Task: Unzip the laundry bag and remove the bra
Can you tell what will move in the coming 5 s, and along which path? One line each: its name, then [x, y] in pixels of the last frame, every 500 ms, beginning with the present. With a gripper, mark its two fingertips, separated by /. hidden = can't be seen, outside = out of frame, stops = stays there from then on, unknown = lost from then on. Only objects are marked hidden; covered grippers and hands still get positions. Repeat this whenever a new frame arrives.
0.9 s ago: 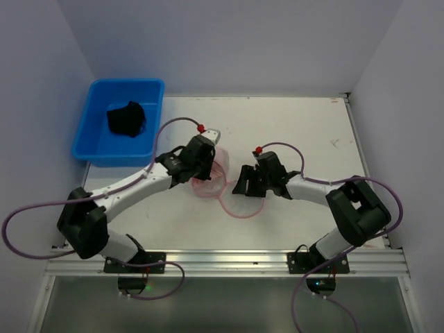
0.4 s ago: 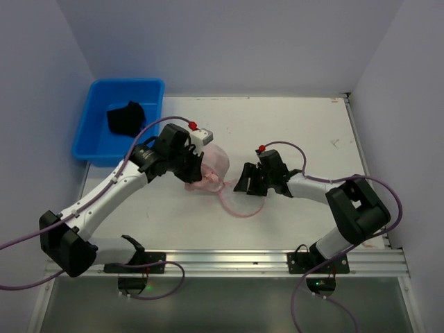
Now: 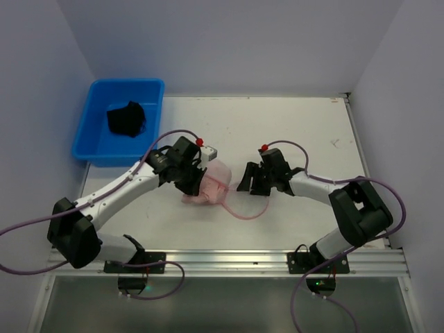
pink bra: [209, 185] [218, 191] [200, 142] [182, 92] [83, 72] [116, 120] hidden [129, 139] stops
robot's left gripper: [197, 194]/[198, 194] [217, 196]/[217, 196] [213, 149]/[213, 149] [179, 88]/[179, 88] [100, 83]/[101, 83] [124, 128]/[127, 128] [120, 122]/[146, 115] [180, 179]/[200, 180] [192, 183]/[202, 182] [195, 182]/[195, 182] [192, 187]/[192, 187]
robot's right gripper: [238, 189]/[250, 192] [240, 177]/[252, 178] [251, 176]/[264, 178] [253, 179]/[266, 180] [251, 180]/[265, 181] [251, 184]/[264, 185] [253, 185]/[267, 187] [250, 198]/[262, 202] [245, 187]/[257, 191] [266, 185]/[279, 190] [268, 196]/[277, 200]

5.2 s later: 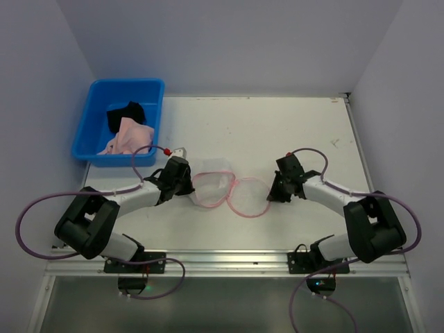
white mesh laundry bag with pink trim: [230, 189] [243, 186] [258, 193] [263, 196] stops
robot's left gripper: [193, 187]/[193, 187] [212, 190]/[212, 190] [242, 196]/[242, 196] [242, 200]/[242, 200] [216, 198]/[234, 196] [190, 177]/[212, 173] [144, 139]/[169, 132] [65, 156]/[98, 145] [63, 182]/[94, 170] [68, 183]/[98, 171] [73, 182]/[103, 169]
robot's right gripper: [268, 198]/[269, 199] [276, 171]/[276, 171] [257, 176]/[257, 176] [244, 189]/[244, 189] [237, 185]/[242, 187] [239, 157]/[259, 161] [309, 130]/[336, 139] [362, 164]/[394, 169] [343, 175]/[374, 178] stops

